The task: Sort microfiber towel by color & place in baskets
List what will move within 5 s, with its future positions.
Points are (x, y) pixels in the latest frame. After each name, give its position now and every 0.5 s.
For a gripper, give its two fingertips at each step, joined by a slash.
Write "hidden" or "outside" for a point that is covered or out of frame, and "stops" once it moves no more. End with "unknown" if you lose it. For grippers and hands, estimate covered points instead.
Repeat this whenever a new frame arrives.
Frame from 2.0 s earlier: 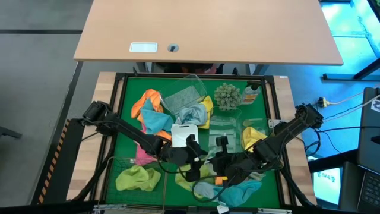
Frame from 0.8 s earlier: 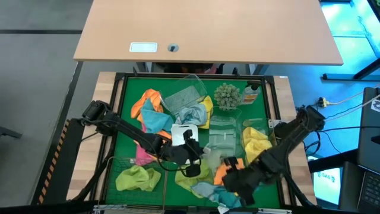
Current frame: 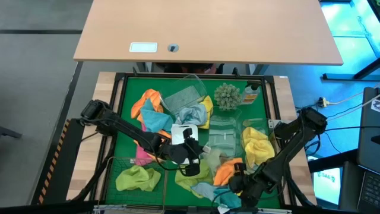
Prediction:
pale green towel: (214, 159) (207, 149) (191, 138) (157, 140) (137, 158) (141, 172) (143, 181) (142, 184) stops
teal towel: (230, 196) (230, 196) (230, 196) (230, 196) (230, 196) (230, 196) (230, 196) (230, 196) (230, 196) (232, 191) (234, 185)
orange towel: (227, 171) (216, 173) (209, 173) stops
robot's left gripper: (208, 149)/(208, 149) (202, 137)/(202, 137) (182, 123)/(182, 123) (141, 127)/(141, 127) (120, 152)/(120, 152) (130, 174)/(130, 174) (139, 177)/(139, 178) (139, 180)/(139, 182) (140, 180)/(140, 181) (141, 178)/(141, 181) (135, 181)/(135, 187)
robot's right gripper: (234, 192)/(233, 184) (235, 186)/(234, 181) (234, 185)/(234, 182) (234, 185)/(234, 182) (235, 185)/(234, 182) (236, 186)/(236, 183) (236, 185)/(236, 185) (236, 185)/(236, 185) (235, 187)/(235, 187) (239, 184)/(239, 184) (239, 178)/(239, 178)

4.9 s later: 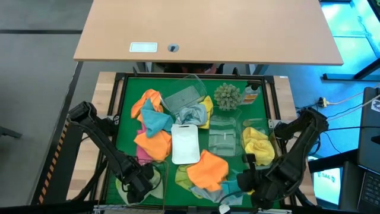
teal towel: (235, 187) (233, 181) (228, 152) (222, 123) (222, 124) (222, 136) (222, 139) stops
robot's left gripper: (136, 181)/(136, 187) (135, 179)/(136, 185) (144, 173)/(144, 179) (146, 172)/(145, 178) (147, 170)/(147, 177) (151, 166)/(151, 172) (152, 165)/(152, 171) (152, 164)/(153, 170) stops
robot's right gripper: (239, 180)/(239, 180) (236, 167)/(236, 167) (229, 141)/(229, 141) (228, 111)/(228, 111) (226, 112)/(226, 112) (227, 126)/(227, 126) (226, 136)/(226, 136) (226, 137)/(226, 135) (227, 138)/(226, 131) (219, 143)/(219, 136) (219, 176)/(217, 168)

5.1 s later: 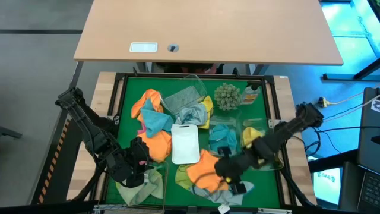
orange towel: (208, 171) (208, 171) (208, 171) (208, 171) (207, 171) (202, 161) (187, 115) (184, 85) (183, 97) stops
robot's left gripper: (153, 162)/(154, 168) (153, 162)/(154, 168) (153, 162)/(154, 168) (153, 162)/(154, 168) (153, 162)/(154, 168) (155, 159)/(155, 165) (162, 137)/(163, 143) (166, 124)/(168, 129) (168, 111)/(171, 116) (162, 97)/(164, 102) (153, 97)/(155, 101)
robot's right gripper: (220, 181)/(218, 173) (223, 194)/(221, 186) (221, 189)/(220, 181) (220, 186)/(220, 186) (221, 183)/(221, 183) (209, 157)/(209, 156) (192, 100)/(192, 100) (187, 77)/(187, 77) (182, 95)/(182, 95) (182, 92)/(183, 91) (182, 92)/(183, 91)

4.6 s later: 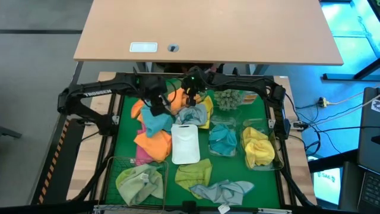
orange towel: (147, 105) (147, 105) (147, 105) (147, 105) (147, 105) (147, 105) (147, 103) (149, 97) (156, 85) (166, 75) (177, 76)
robot's left gripper: (160, 95)/(162, 100) (152, 98)/(154, 102) (150, 97)/(153, 101) (150, 99)/(156, 103) (154, 102)/(160, 105) (156, 104)/(158, 105) (158, 101)/(158, 101) (158, 90)/(158, 90) (157, 75)/(157, 75) (157, 58)/(157, 58) (174, 59)/(174, 59)
robot's right gripper: (182, 92)/(183, 91) (182, 93)/(183, 90) (183, 93)/(186, 84) (189, 92)/(192, 82) (196, 95)/(198, 84) (203, 105)/(204, 93) (212, 107)/(214, 96) (211, 111)/(213, 100) stops

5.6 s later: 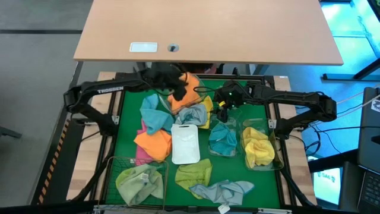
robot's left gripper: (188, 84)/(188, 84) (172, 96)/(172, 96) (173, 95)/(174, 97) (175, 94)/(177, 98) (176, 99)/(178, 103) (174, 96)/(176, 101) (173, 96)/(174, 101) (173, 96)/(174, 100) (173, 95)/(174, 100) (173, 95)/(174, 100) (170, 94)/(171, 99)
robot's right gripper: (210, 112)/(213, 102) (210, 112)/(213, 102) (210, 114)/(212, 103) (209, 114)/(211, 104) (209, 114)/(210, 103) (206, 112)/(208, 102) (202, 120)/(203, 109) (201, 121)/(203, 111) (201, 120)/(202, 116) (200, 119)/(200, 118) (200, 110)/(200, 110)

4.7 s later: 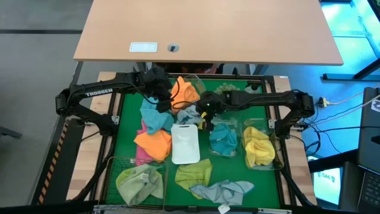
grey-blue towel: (191, 115) (194, 110) (210, 109) (221, 112) (229, 118) (225, 134) (224, 136) stops
robot's left gripper: (172, 96)/(174, 100) (166, 91)/(167, 96) (162, 97)/(163, 103) (160, 106)/(161, 110) (160, 108)/(161, 113) (161, 108)/(162, 113) (161, 108)/(162, 113) (161, 108)/(162, 113) (159, 109)/(160, 114) (158, 113)/(159, 118) (161, 123)/(161, 128)
robot's right gripper: (198, 115)/(198, 115) (202, 107)/(202, 106) (219, 100)/(219, 99) (239, 96)/(239, 96) (239, 114)/(239, 113) (225, 126)/(225, 126) (227, 127)/(227, 127) (226, 129)/(226, 128) (222, 132)/(224, 126) stops

